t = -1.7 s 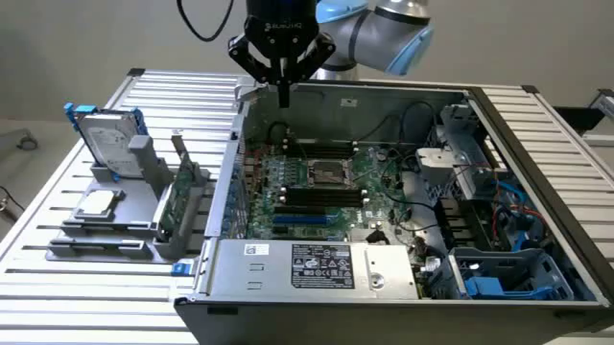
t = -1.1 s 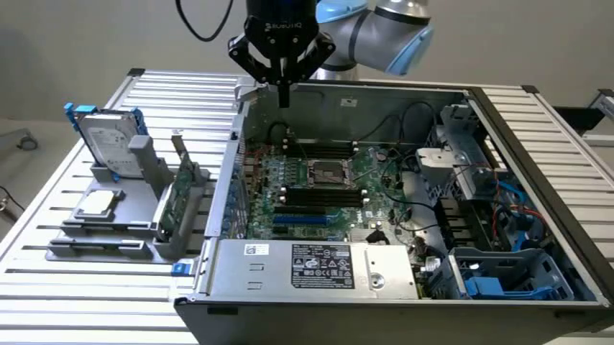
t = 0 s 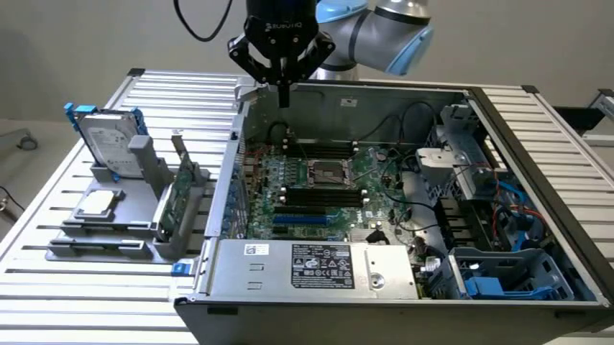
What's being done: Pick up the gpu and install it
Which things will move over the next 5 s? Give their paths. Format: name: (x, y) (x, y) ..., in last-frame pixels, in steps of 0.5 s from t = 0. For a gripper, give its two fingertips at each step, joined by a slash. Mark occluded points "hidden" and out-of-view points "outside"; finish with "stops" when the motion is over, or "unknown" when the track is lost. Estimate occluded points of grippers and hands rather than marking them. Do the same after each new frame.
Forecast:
gripper: (282, 103)/(281, 103) (276, 103)/(276, 103) (258, 105)/(258, 105) (240, 106)/(240, 106) (223, 107)/(222, 107) (210, 109)/(210, 109) (204, 112)/(203, 112) (203, 117)/(202, 117) (197, 121)/(196, 121) (182, 122)/(181, 122) (169, 125)/(169, 125)

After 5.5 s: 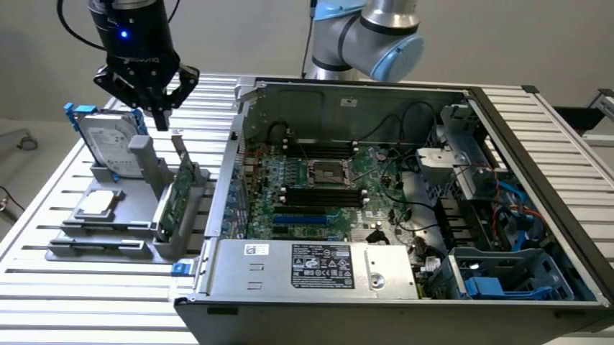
gripper: (163, 129)/(163, 129) (159, 130)/(158, 130) (156, 135)/(155, 135) (153, 142)/(152, 142) (151, 145)/(151, 145) (152, 144)/(151, 144) (152, 144)/(151, 144) (152, 144)/(151, 144) (160, 143)/(144, 144) (164, 146)/(141, 146) (167, 151)/(144, 150)

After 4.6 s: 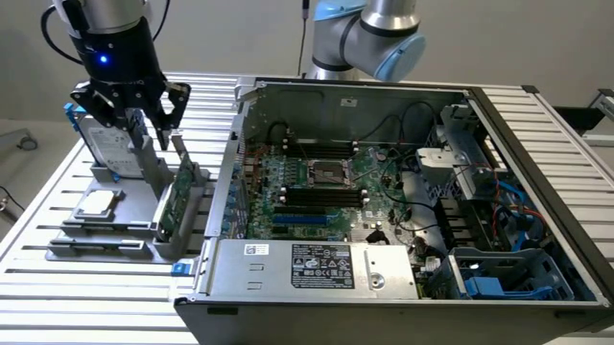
gripper: (165, 147)/(141, 147) (167, 152)/(144, 151) (169, 157)/(147, 155) (170, 163)/(149, 161) (170, 171)/(149, 170) (172, 178)/(150, 176) (175, 182)/(154, 181) (177, 186)/(156, 185) (178, 190)/(157, 188) stops

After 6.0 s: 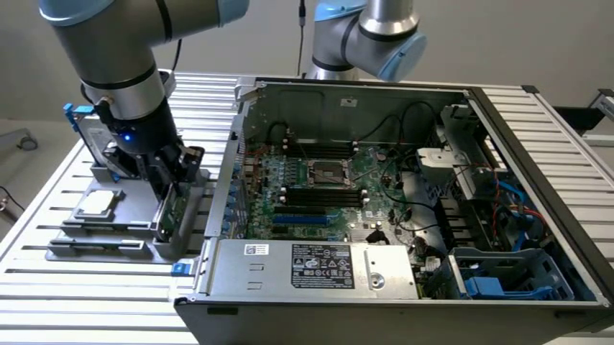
green graphics card: (175, 199) (175, 199) (175, 199) (175, 199) (175, 199) (175, 199) (174, 199) (174, 199) (171, 195) (167, 189) (163, 180)
gripper: (181, 192)/(161, 191) (181, 193)/(161, 191) (181, 193)/(162, 192) (179, 193)/(164, 192) (179, 194)/(165, 193) (179, 194)/(165, 193) (177, 194)/(167, 193) (177, 194)/(167, 193) (177, 192)/(166, 191) (173, 183)/(163, 183) (169, 174)/(158, 173)

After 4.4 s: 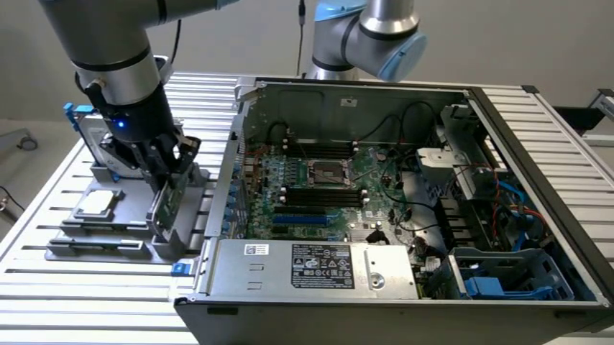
green graphics card: (168, 191) (164, 182) (162, 172) (164, 162) (166, 152) (169, 142) (182, 132) (195, 123) (212, 125) (230, 128) (249, 133)
gripper: (174, 185)/(163, 184) (170, 176)/(159, 175) (166, 165)/(155, 164) (163, 154)/(151, 153) (166, 142)/(153, 142) (175, 130)/(162, 129) (188, 117)/(175, 116) (203, 103)/(189, 102) (221, 100)/(207, 99) (240, 105)/(226, 104) (259, 112)/(246, 110)

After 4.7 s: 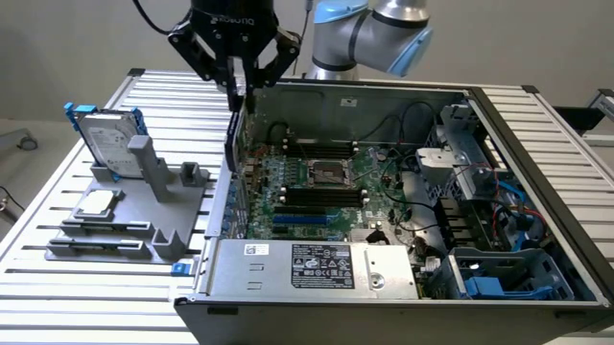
green graphics card: (237, 129) (257, 135) (276, 140) (295, 145) (314, 149) (327, 152) (336, 155) (337, 156) stops
gripper: (248, 108)/(234, 107) (266, 114)/(253, 113) (284, 120)/(271, 119) (302, 125)/(289, 124) (318, 130)/(306, 129) (333, 134)/(321, 133) (341, 137)/(329, 136) (344, 140)/(333, 139) stops

